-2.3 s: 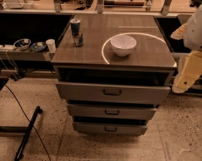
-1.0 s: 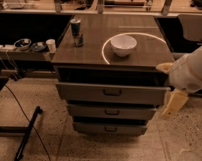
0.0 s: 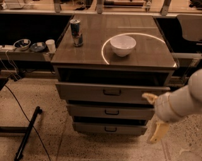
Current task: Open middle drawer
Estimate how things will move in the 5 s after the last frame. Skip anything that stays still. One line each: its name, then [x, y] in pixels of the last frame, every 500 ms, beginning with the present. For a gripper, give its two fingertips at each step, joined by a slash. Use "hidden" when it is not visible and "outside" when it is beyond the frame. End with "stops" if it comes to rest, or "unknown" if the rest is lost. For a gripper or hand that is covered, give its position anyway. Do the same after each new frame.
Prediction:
gray drawer with black handle: [111, 110] [111, 110] [111, 110] [111, 110] [111, 110] [111, 110] [111, 110] [111, 110] [111, 111] [111, 113] [111, 116]
robot gripper with yellow fingers: [143, 95]/[150, 142] [139, 102]/[142, 144] [138, 100]/[140, 139] [132, 108]/[134, 143] [129, 109]/[129, 142] [127, 107]/[127, 138] [128, 104]/[127, 132] [128, 104]/[126, 125] [128, 106]/[126, 124] [128, 109]/[127, 127] [128, 116]/[128, 134]

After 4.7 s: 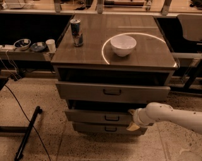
gray drawer with black handle: [111, 114] [111, 117] [111, 123] [111, 125] [111, 125] [111, 125] [111, 125] [111, 127] [111, 129] [111, 131] [111, 132]
robot gripper with yellow fingers: [128, 111]/[127, 129] [128, 119]/[128, 136] [129, 130]/[130, 143] [127, 125]/[127, 136] [121, 117]/[121, 121] [116, 121]/[116, 124] [115, 129]/[116, 131] [114, 134]/[115, 136] [115, 138]/[116, 141] [116, 141]/[117, 144] [117, 143]/[119, 146]

